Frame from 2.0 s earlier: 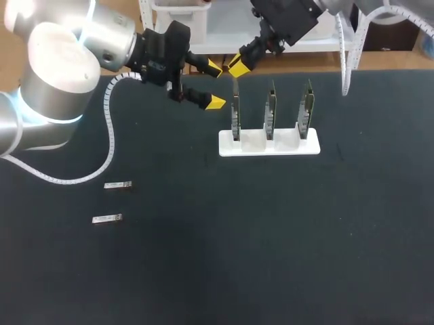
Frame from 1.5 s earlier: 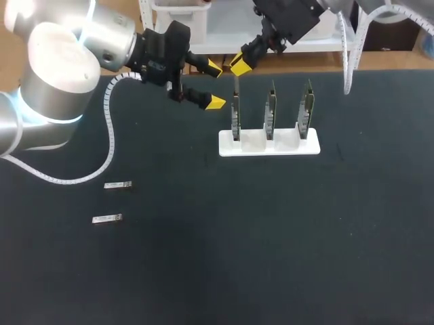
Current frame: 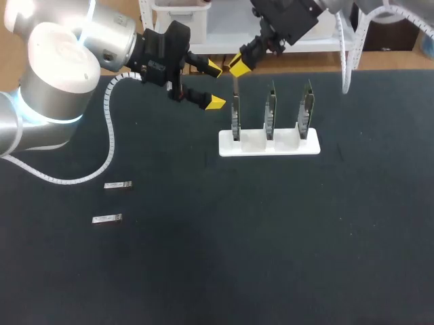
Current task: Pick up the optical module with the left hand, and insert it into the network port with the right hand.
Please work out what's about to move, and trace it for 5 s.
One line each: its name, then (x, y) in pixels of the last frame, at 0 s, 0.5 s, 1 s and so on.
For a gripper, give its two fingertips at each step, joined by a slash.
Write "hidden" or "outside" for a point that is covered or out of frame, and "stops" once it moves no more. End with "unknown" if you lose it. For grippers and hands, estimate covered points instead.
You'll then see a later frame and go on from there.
silver optical module: (236, 81) (236, 82) (235, 82) (235, 84) (236, 85) (236, 87) (236, 90) (236, 93) (235, 98) stops
robot's right gripper: (233, 72)/(233, 69) (233, 73)/(232, 70) (232, 73)/(232, 70) (232, 74)/(231, 71) (233, 76)/(233, 73) (234, 78)/(233, 75) (234, 80)/(234, 77) (234, 83)/(234, 79) (236, 80)/(236, 62) (257, 80)/(254, 64) (248, 76)/(248, 75)

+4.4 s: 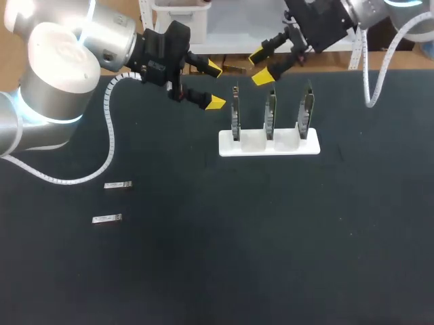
robot's right gripper: (255, 80)/(252, 61) (252, 76)/(251, 72) (237, 78)/(236, 78) (232, 81)/(232, 81) (234, 80)/(234, 80) (232, 84)/(232, 83) (231, 86)/(231, 86) stops

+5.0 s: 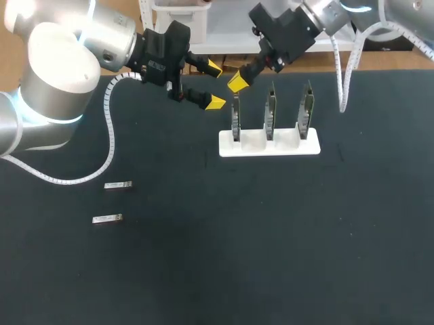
robot's left gripper: (219, 74)/(222, 103) (219, 74)/(222, 103) (219, 74)/(222, 103) (219, 74)/(222, 103) (219, 74)/(222, 103) (219, 74)/(222, 103) (219, 74)/(222, 103) (219, 74)/(222, 103) (219, 74)/(222, 103) (219, 74)/(222, 103) (185, 81)/(187, 116)
robot's right gripper: (232, 88)/(232, 88) (235, 76)/(235, 76) (262, 71)/(262, 71) (286, 79)/(286, 79) (296, 85)/(296, 85) (293, 85)/(292, 85) (287, 86)/(287, 86) (286, 86)/(286, 86) (288, 93)/(283, 79) stops

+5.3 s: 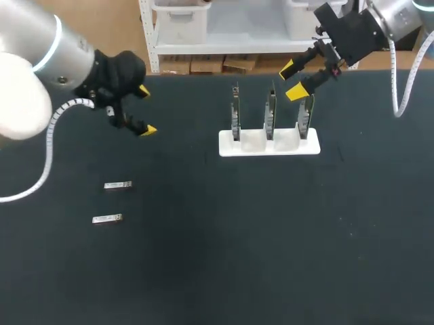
robot's left gripper: (146, 97)/(152, 130) (133, 96)/(141, 130) (118, 117)/(123, 153) (98, 124)/(101, 159) (93, 142)/(94, 176) (97, 157)/(96, 192) (102, 159)/(105, 194) (102, 163)/(103, 197) (104, 164)/(105, 197) (107, 166)/(108, 199) (110, 167)/(110, 199)

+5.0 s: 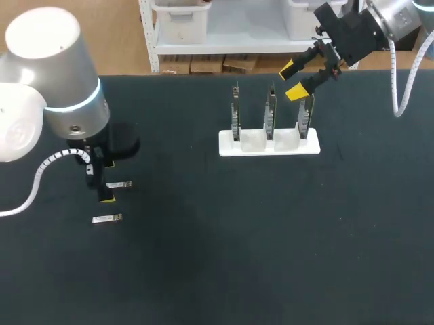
silver optical module: (118, 185) (118, 185) (118, 185) (118, 185) (118, 185) (119, 178) (123, 143) (139, 85) (138, 81) (164, 62) (202, 40)
robot's left gripper: (110, 167)/(110, 199) (110, 167)/(111, 199) (110, 169)/(111, 201) (111, 169)/(112, 199) (111, 173)/(112, 189) (112, 178)/(112, 182) (115, 146)/(116, 150) (132, 90)/(133, 93) (126, 88)/(128, 91) (165, 60)/(165, 63) (194, 45)/(194, 48)

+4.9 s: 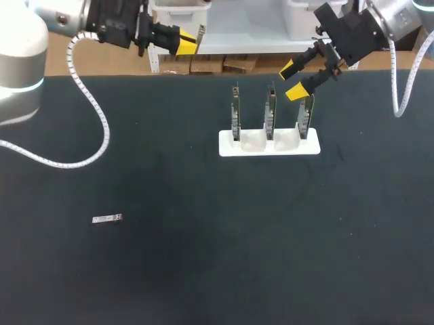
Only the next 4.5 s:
silver optical module: (199, 39) (213, 41) (228, 43) (240, 51) (251, 60) (261, 63) (267, 66) (270, 68) (273, 69) (276, 70)
robot's left gripper: (194, 44)/(195, 47) (190, 46)/(190, 49) (216, 50)/(216, 53) (237, 59)/(237, 62) (246, 65)/(246, 68) (259, 69)/(259, 72) (263, 73)/(263, 75) (267, 72)/(267, 74) (270, 74)/(271, 76) (272, 76)/(273, 79)

